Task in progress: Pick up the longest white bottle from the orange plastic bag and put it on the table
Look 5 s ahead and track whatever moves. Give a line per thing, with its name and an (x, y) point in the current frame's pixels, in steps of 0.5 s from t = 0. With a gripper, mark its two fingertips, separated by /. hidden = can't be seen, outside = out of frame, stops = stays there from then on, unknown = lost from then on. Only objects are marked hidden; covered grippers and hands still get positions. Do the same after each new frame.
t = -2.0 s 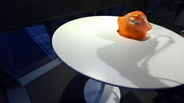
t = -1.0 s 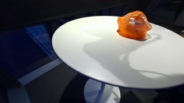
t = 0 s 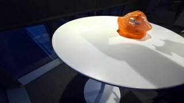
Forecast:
tall white bottle: (138, 25) (138, 25) (138, 25) (138, 25) (138, 25) (138, 25) (138, 25) (138, 25) (138, 24) (138, 21) (137, 17)
black robot gripper: outside outside outside (141, 14)/(146, 13) (138, 16)/(143, 17) (136, 16)/(142, 16) (136, 16)/(141, 16) (137, 17)/(141, 17) (139, 17)/(142, 18) (139, 15)/(142, 17) (139, 12)/(142, 13)

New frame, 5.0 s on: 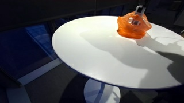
tall white bottle: (137, 17) (133, 10) (130, 4) (126, 13) (125, 18) (122, 23) (114, 24) (110, 25) (108, 28) (108, 30) (108, 30)
black robot gripper: (139, 12)/(142, 13) outside outside (127, 8)/(130, 8) (126, 12)/(129, 12) (123, 17)/(126, 17) (115, 19)/(118, 19) (110, 20)/(113, 19) (108, 23)/(110, 21) (106, 25)/(111, 22) (104, 11)/(113, 9)

